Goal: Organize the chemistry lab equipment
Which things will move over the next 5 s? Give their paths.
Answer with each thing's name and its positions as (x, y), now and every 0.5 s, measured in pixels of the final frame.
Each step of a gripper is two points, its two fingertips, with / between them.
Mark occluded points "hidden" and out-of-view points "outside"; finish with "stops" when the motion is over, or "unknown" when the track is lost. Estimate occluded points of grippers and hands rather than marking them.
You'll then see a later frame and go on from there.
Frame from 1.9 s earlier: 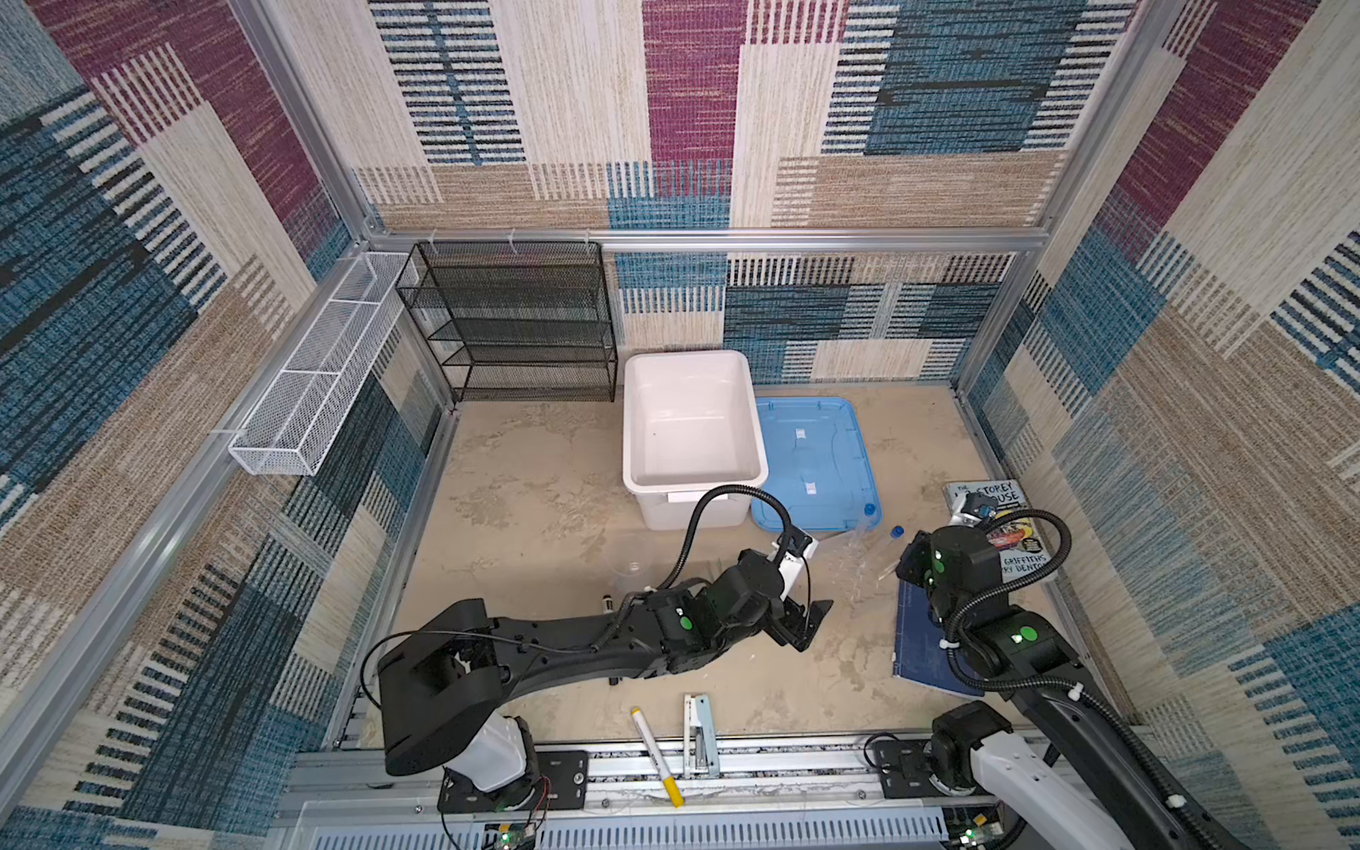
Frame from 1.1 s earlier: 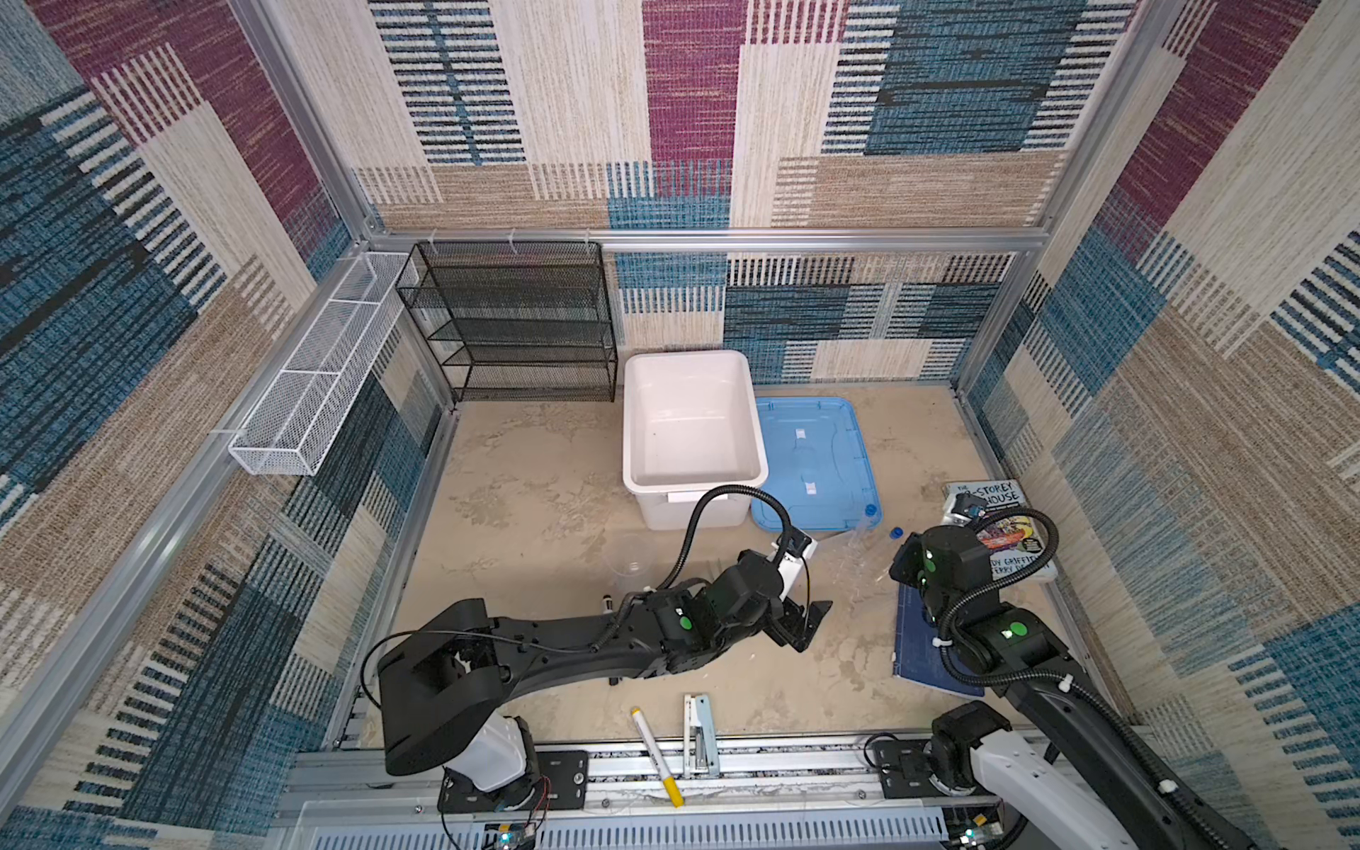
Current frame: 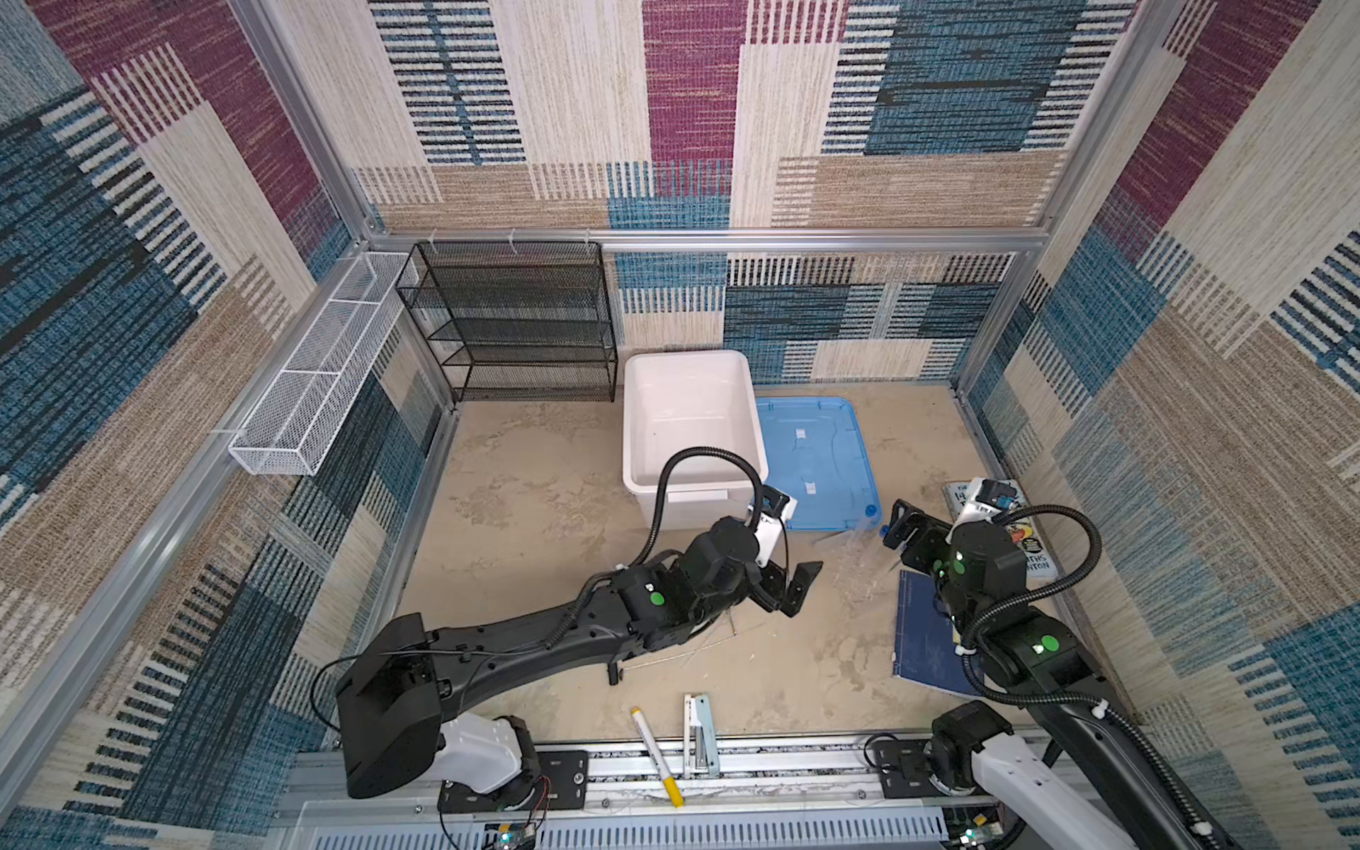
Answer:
white plastic bin: (693, 436) (693, 436) (693, 436) (693, 436) (691, 438) (688, 443) (686, 450) (680, 456) (672, 466) stops
robot's left gripper: (765, 527)/(818, 562) (664, 431)/(722, 439) (615, 413)/(668, 411) (614, 404)/(649, 401) (618, 406)/(634, 405) (621, 417)/(629, 416) (616, 427)/(623, 425) (606, 441)/(613, 438) (595, 461)/(602, 457) (585, 478)/(610, 463) (577, 454)/(592, 447)
robot's right gripper: (897, 503)/(954, 527) (832, 411)/(889, 412) (799, 405)/(849, 403) (776, 423)/(821, 417) (772, 435)/(814, 431) (764, 455)/(802, 452) (758, 466)/(792, 461) (731, 502)/(763, 492) (724, 496)/(757, 490) (714, 475)/(748, 473) (721, 450)/(762, 448)

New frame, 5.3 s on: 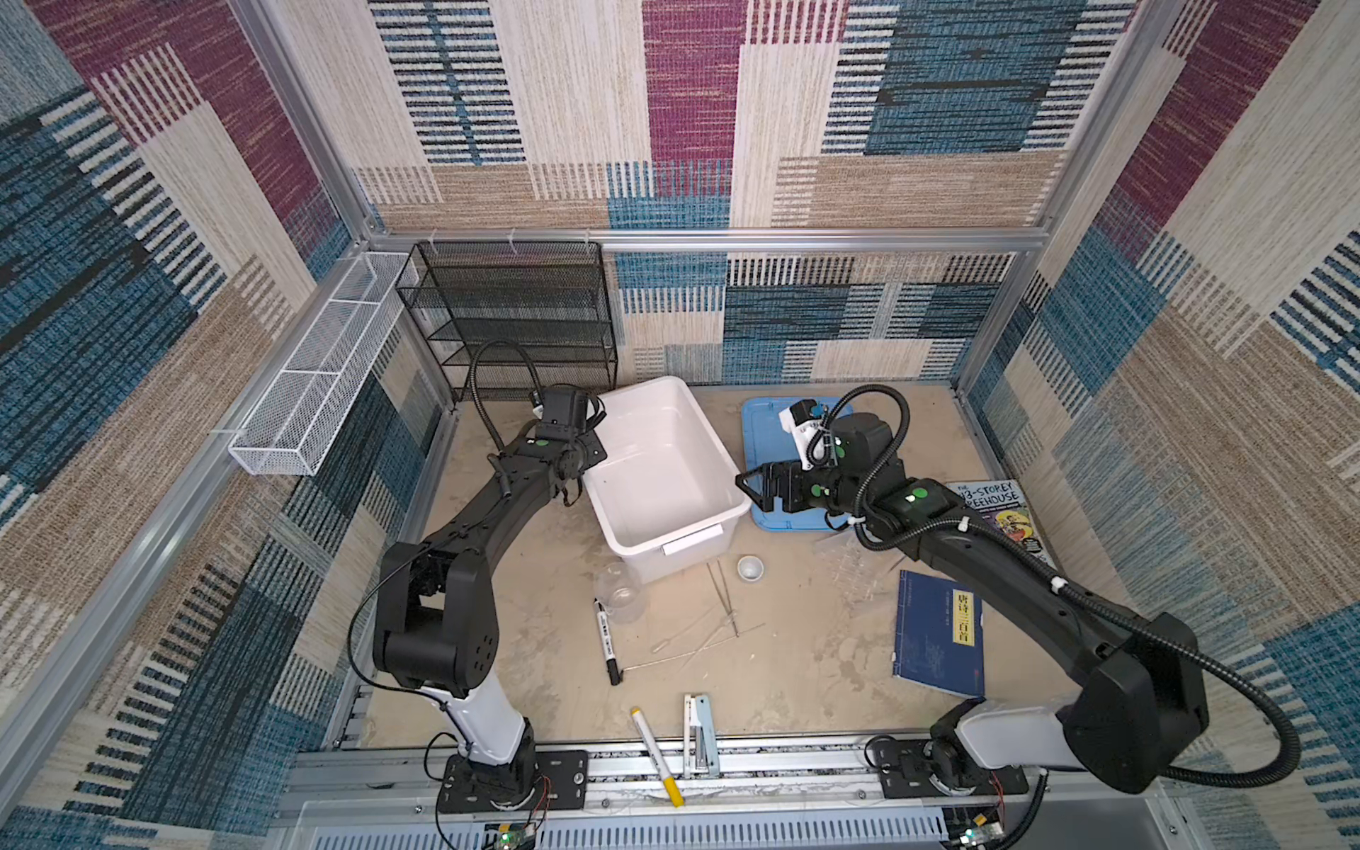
white plastic bin: (661, 476) (657, 465) (640, 471) (615, 461) (601, 453) (608, 450) (614, 446) stops
robot's left gripper: (573, 453)/(583, 448) (567, 453)/(573, 448) (551, 474)/(558, 465) (546, 490)/(567, 465) (586, 500)/(608, 478) (645, 507)/(669, 488) (686, 497)/(710, 479) (715, 487)/(742, 471) (683, 475)/(738, 473) (600, 564)/(661, 564) (593, 589)/(653, 584)
robot's right gripper: (737, 481)/(775, 474) (721, 527)/(752, 514) (697, 497)/(727, 492) (675, 463)/(707, 462) (665, 435)/(699, 435) (677, 424)/(712, 425) (685, 419)/(720, 420) (700, 407)/(741, 408) (728, 390)/(774, 385) (708, 501)/(753, 483) (713, 520)/(757, 504)

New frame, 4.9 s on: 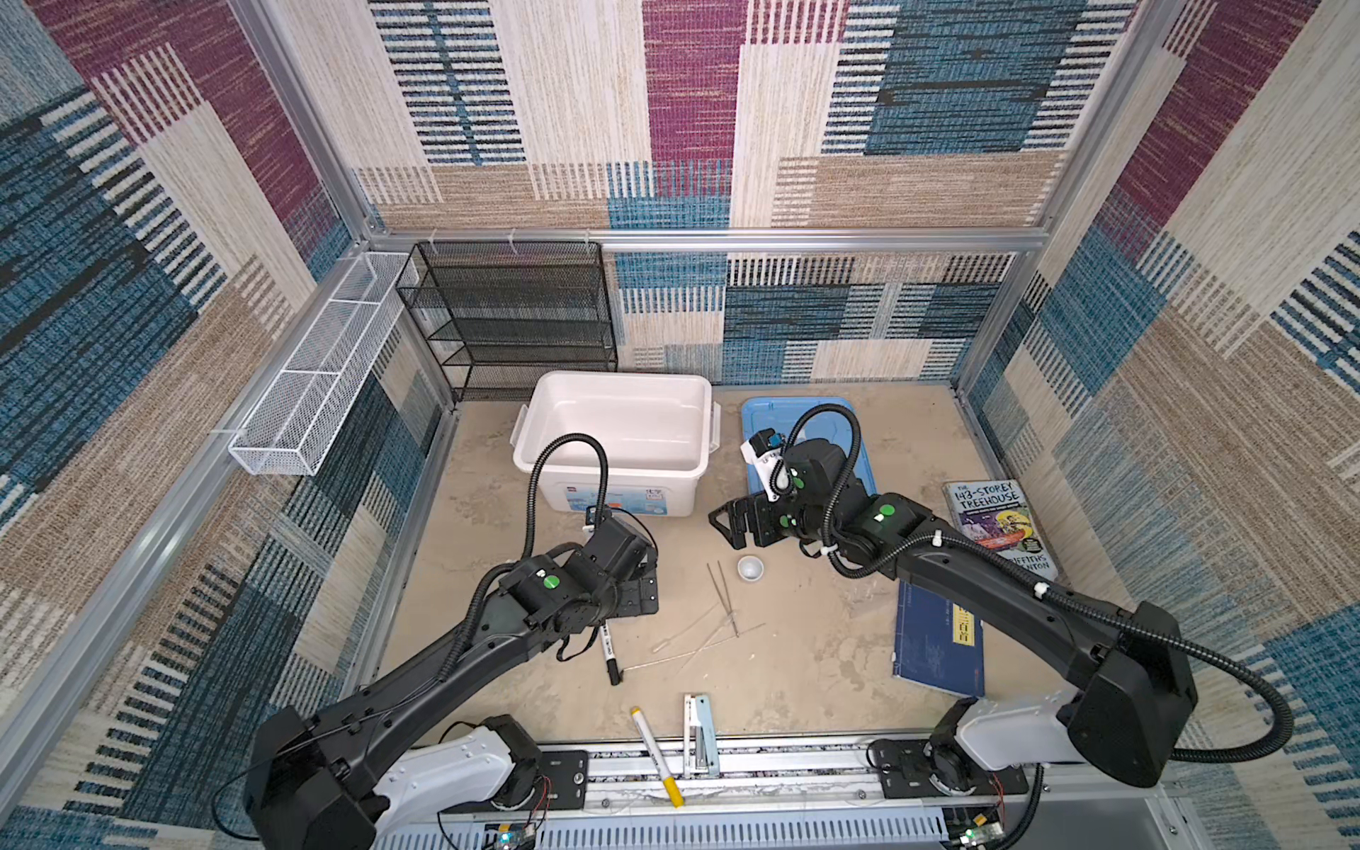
robot's left gripper: (588, 589)/(649, 584) (607, 584)/(665, 580) (598, 578)/(658, 575) (600, 591)/(658, 589) (608, 579)/(661, 580) (607, 587)/(653, 588) (608, 575)/(648, 573) (560, 476)/(603, 468) (546, 405)/(584, 399) (553, 426)/(586, 421) (551, 453)/(585, 447)
robot's right gripper: (711, 518)/(756, 502) (720, 525)/(764, 510) (720, 528)/(765, 515) (716, 532)/(759, 519) (712, 536)/(756, 524) (708, 536)/(752, 524) (704, 533)/(747, 521) (679, 474)/(720, 462) (619, 423)/(661, 415) (610, 441)/(653, 432) (635, 456)/(679, 442)

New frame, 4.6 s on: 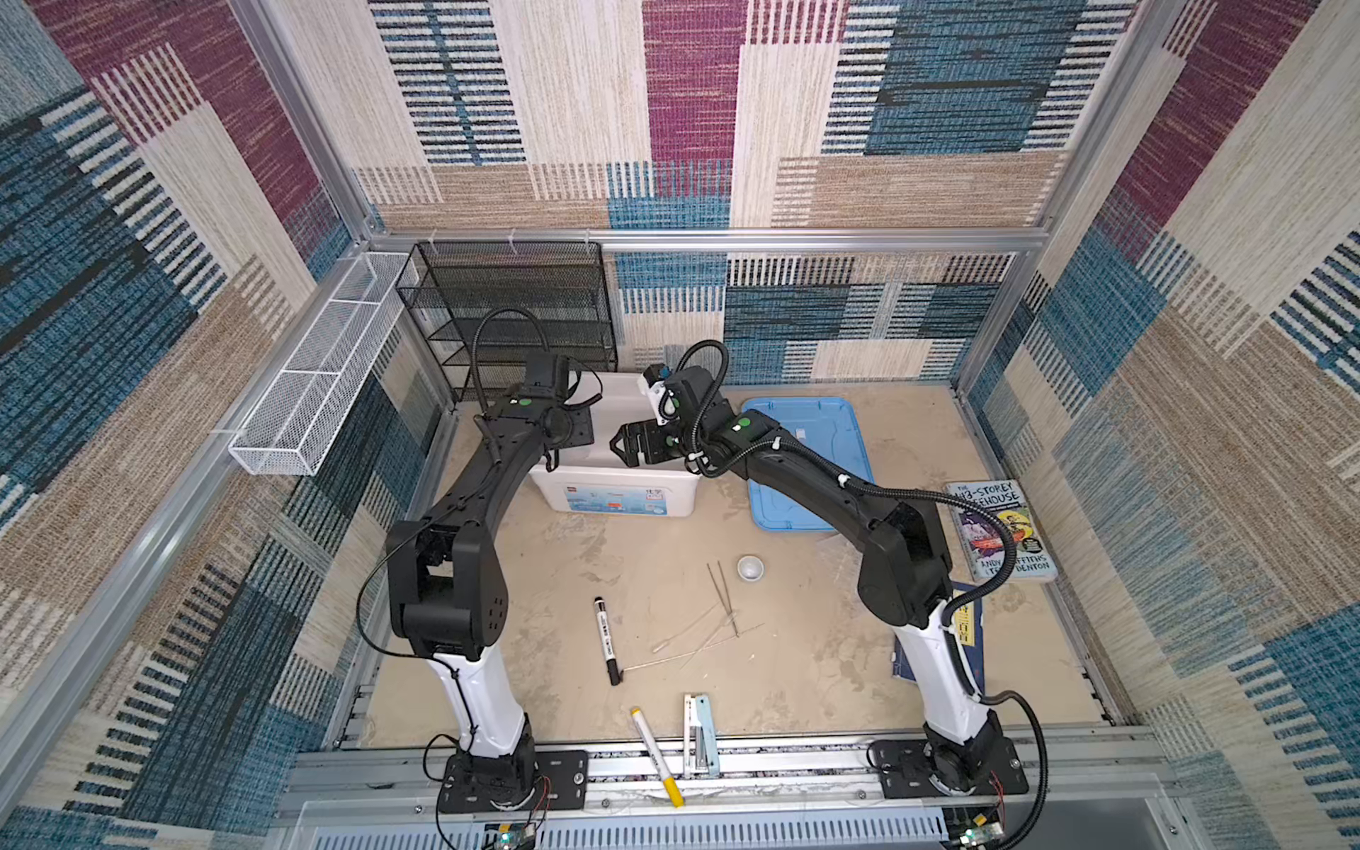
robot's left gripper: (551, 433)/(585, 428) (553, 457)/(586, 451) (559, 465)/(593, 459) (561, 447)/(595, 442) (570, 463)/(604, 459) (573, 466)/(610, 461) (565, 454)/(614, 446) (554, 416)/(608, 406) (599, 418)/(654, 416) (696, 516)/(745, 536) (727, 553)/(771, 573)
robot's right gripper: (612, 445)/(655, 435) (640, 457)/(685, 442) (650, 455)/(694, 438) (640, 444)/(683, 427) (635, 443)/(678, 427) (636, 446)/(679, 430) (634, 442)/(677, 426) (643, 424)/(689, 407) (708, 458)/(758, 440) (766, 510)/(813, 507) (791, 488)/(832, 489)

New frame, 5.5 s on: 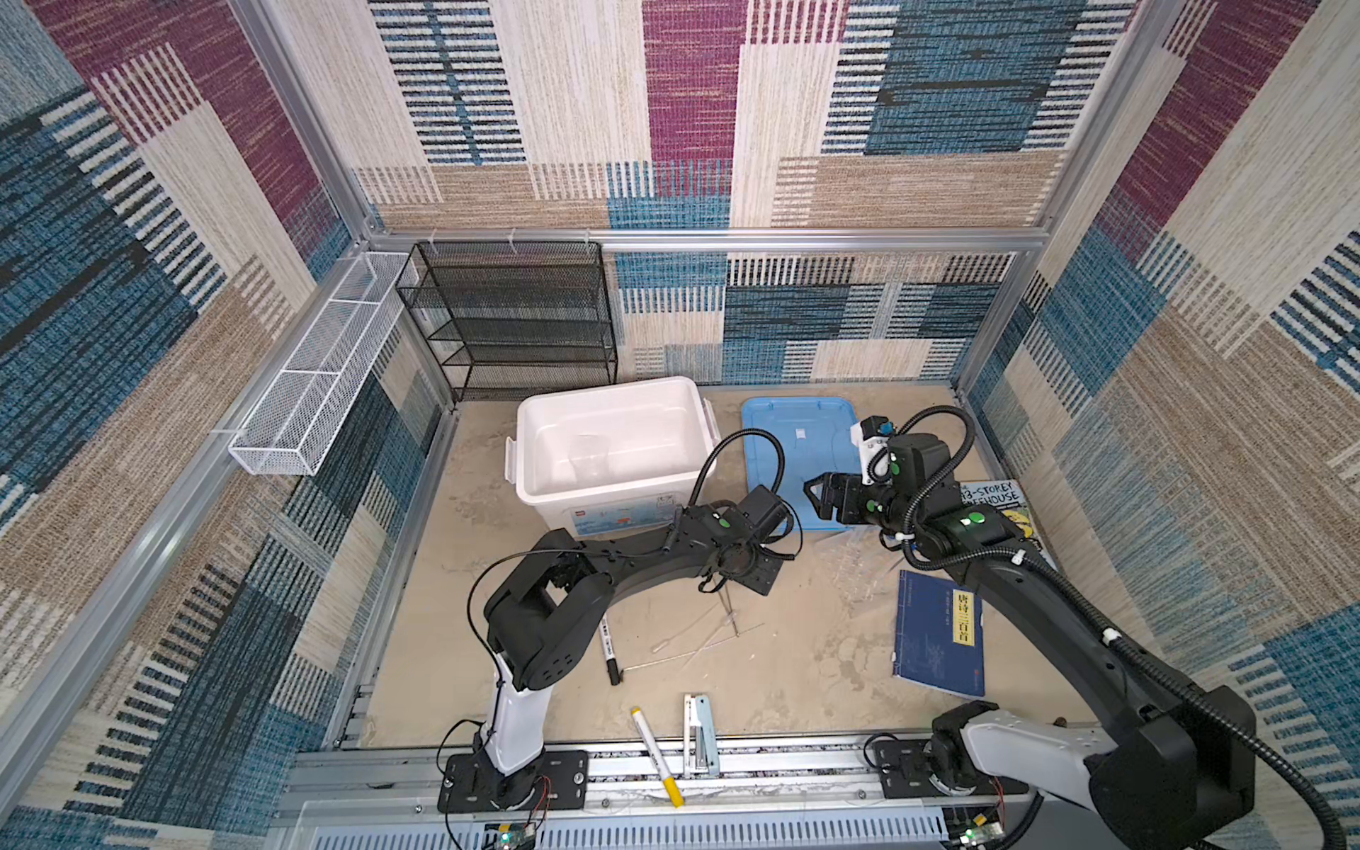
robot's left gripper: (737, 560)/(771, 577) (741, 565)/(766, 578) (743, 561)/(765, 571) (738, 526)/(763, 535) (637, 467)/(663, 468) (578, 464)/(602, 461) (559, 473)/(582, 469) (561, 482)/(584, 479) (566, 493)/(589, 490) stops
robot's right gripper: (806, 487)/(847, 488) (811, 491)/(852, 493) (810, 494)/(851, 496) (802, 482)/(839, 477) (729, 442)/(762, 428) (659, 417)/(692, 405) (625, 429)/(660, 417) (621, 432)/(655, 419) (620, 441)/(653, 427) (620, 451)/(652, 437) (619, 452)/(651, 438)

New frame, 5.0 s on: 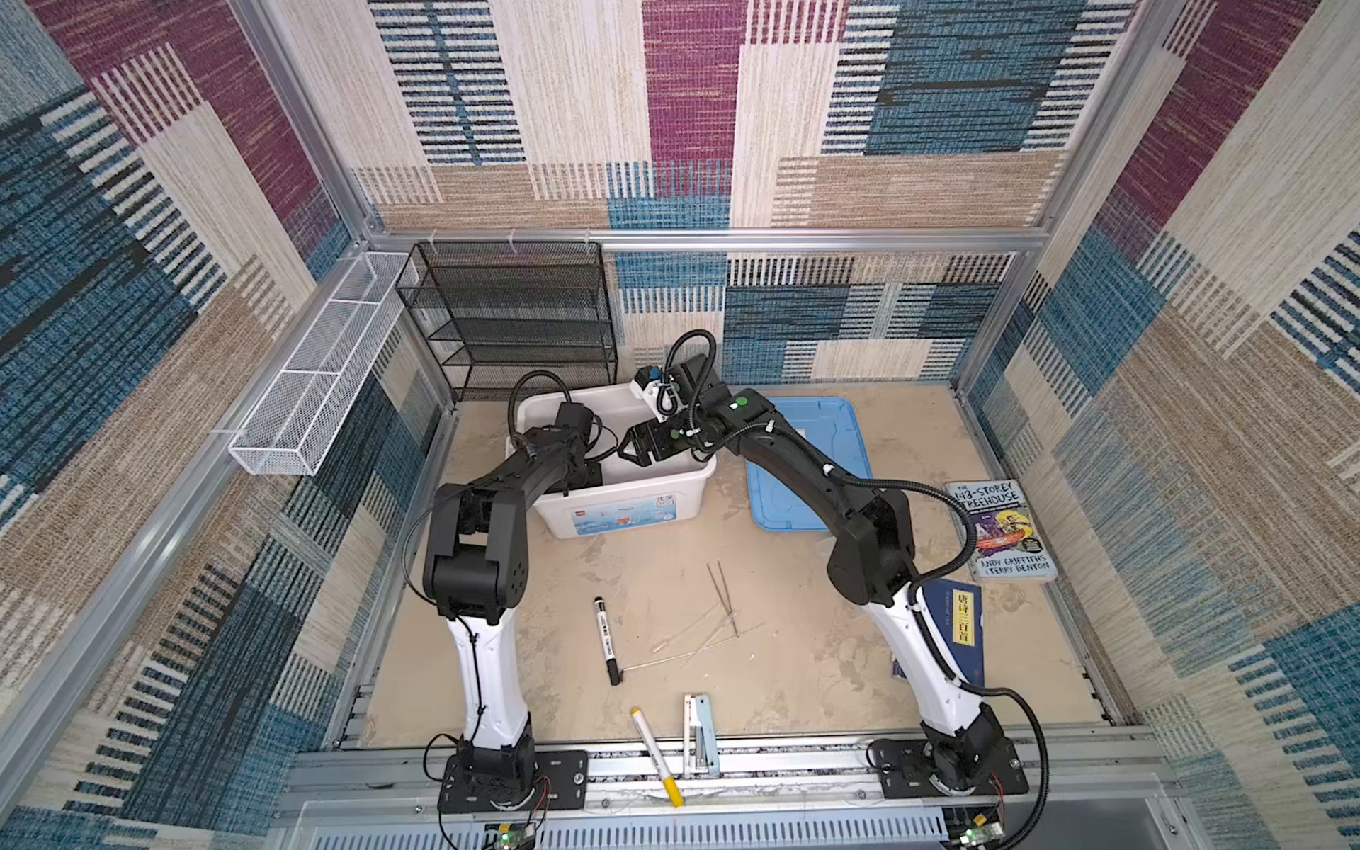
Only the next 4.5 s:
robot's left gripper: (571, 502)/(593, 500) (572, 505)/(597, 502) (563, 485)/(600, 479) (548, 461)/(600, 451) (574, 481)/(628, 483) (671, 588)/(698, 602) (705, 605)/(718, 613) (714, 617)/(727, 627) (721, 626)/(735, 636) (725, 629)/(737, 639)
robot's right gripper: (619, 452)/(651, 438) (620, 452)/(652, 438) (621, 436)/(655, 421) (634, 411)/(672, 395) (694, 434)/(738, 413) (747, 519)/(787, 500) (758, 510)/(798, 492) stops

